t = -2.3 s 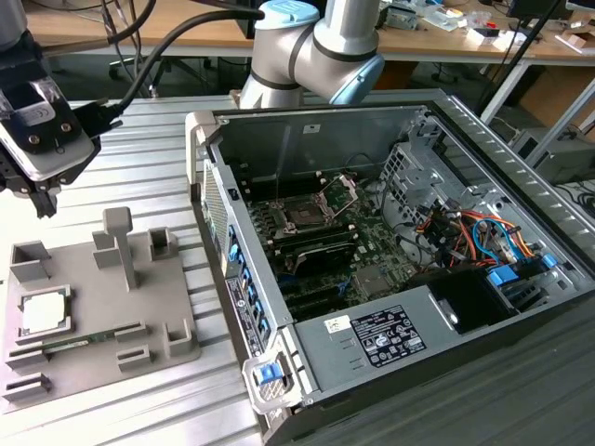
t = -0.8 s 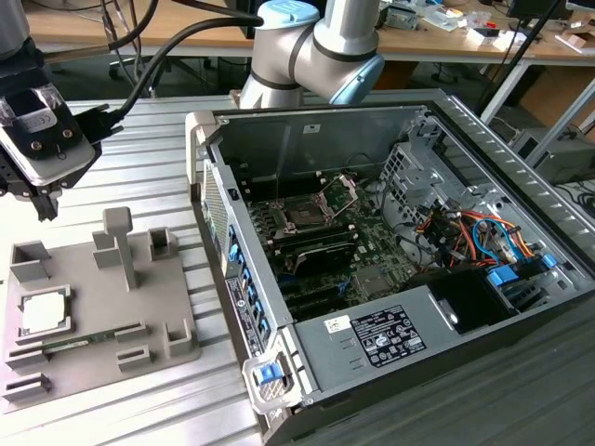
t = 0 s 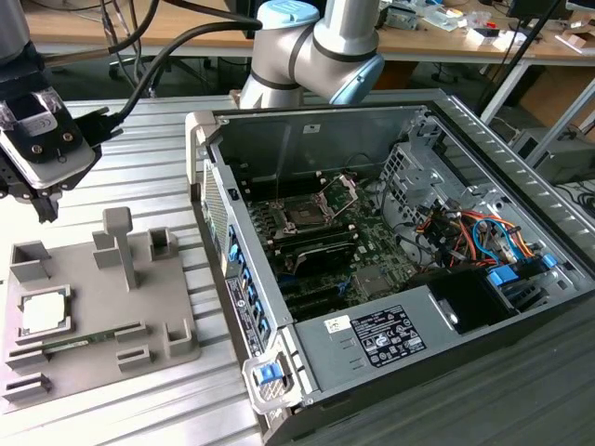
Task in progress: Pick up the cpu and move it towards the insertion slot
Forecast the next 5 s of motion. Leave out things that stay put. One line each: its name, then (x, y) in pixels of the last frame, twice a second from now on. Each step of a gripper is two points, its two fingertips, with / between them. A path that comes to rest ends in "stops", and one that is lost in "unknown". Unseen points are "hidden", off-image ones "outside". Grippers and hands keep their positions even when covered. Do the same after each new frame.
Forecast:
gripper: (57, 221)/(57, 222) (57, 223)/(57, 223) (57, 224)/(57, 224) (58, 225)/(57, 225) (58, 228)/(57, 228) (54, 230)/(53, 231) (51, 233)/(51, 233) (51, 235)/(50, 235) (51, 237)/(50, 237) (50, 240)/(50, 240) (50, 242)/(49, 242)

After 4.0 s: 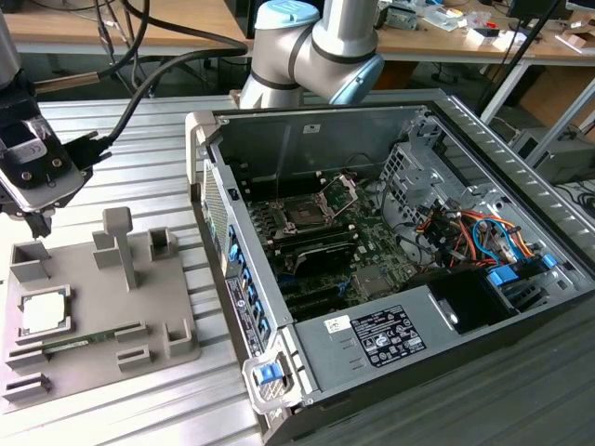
gripper: (51, 237)/(50, 237) (50, 240)/(50, 240) (50, 242)/(49, 242) (50, 244)/(49, 244) (50, 246)/(50, 246) (50, 248)/(50, 248) (51, 249)/(50, 249) (51, 251)/(50, 251) (52, 253)/(51, 253) stops

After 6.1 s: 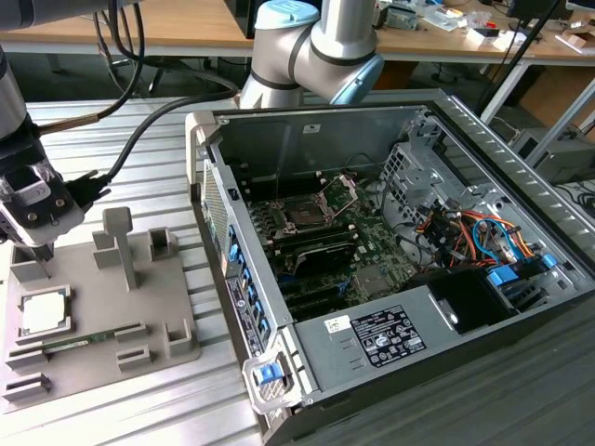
gripper: (54, 260)/(53, 260) (54, 261)/(54, 262) (55, 263)/(54, 263) (55, 264)/(55, 264) (56, 266)/(55, 266) (57, 267)/(56, 267) (57, 269)/(57, 269) (58, 270)/(57, 270) (59, 272)/(58, 272) stops

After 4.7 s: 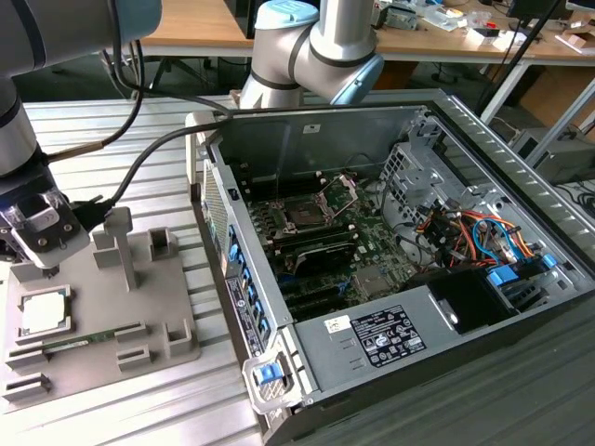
gripper: (60, 275)/(59, 275) (61, 276)/(60, 276) (62, 278)/(61, 278) (63, 280)/(62, 280) (64, 281)/(63, 281) (64, 282)/(64, 282) (65, 284)/(64, 284) (65, 285)/(65, 286) (62, 287)/(62, 287) (61, 289)/(60, 290) (60, 292)/(59, 292)

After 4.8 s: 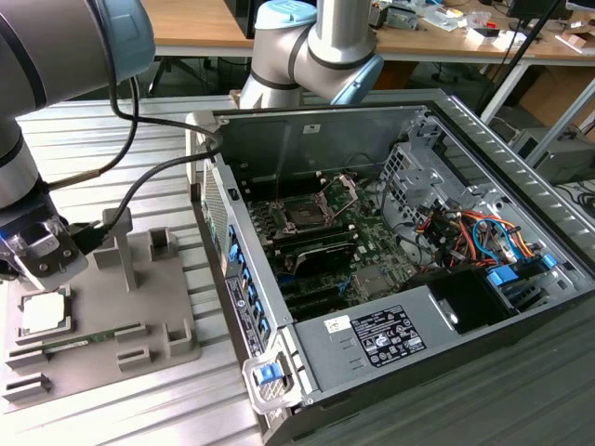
gripper: (60, 291)/(60, 291) (58, 294)/(58, 295) (58, 298)/(57, 298) (57, 301)/(57, 301) (57, 305)/(56, 305) (57, 309)/(56, 310) (57, 313)/(57, 313) (58, 316)/(58, 316) (58, 316)/(58, 316) (58, 313)/(58, 313) (54, 309)/(54, 309)

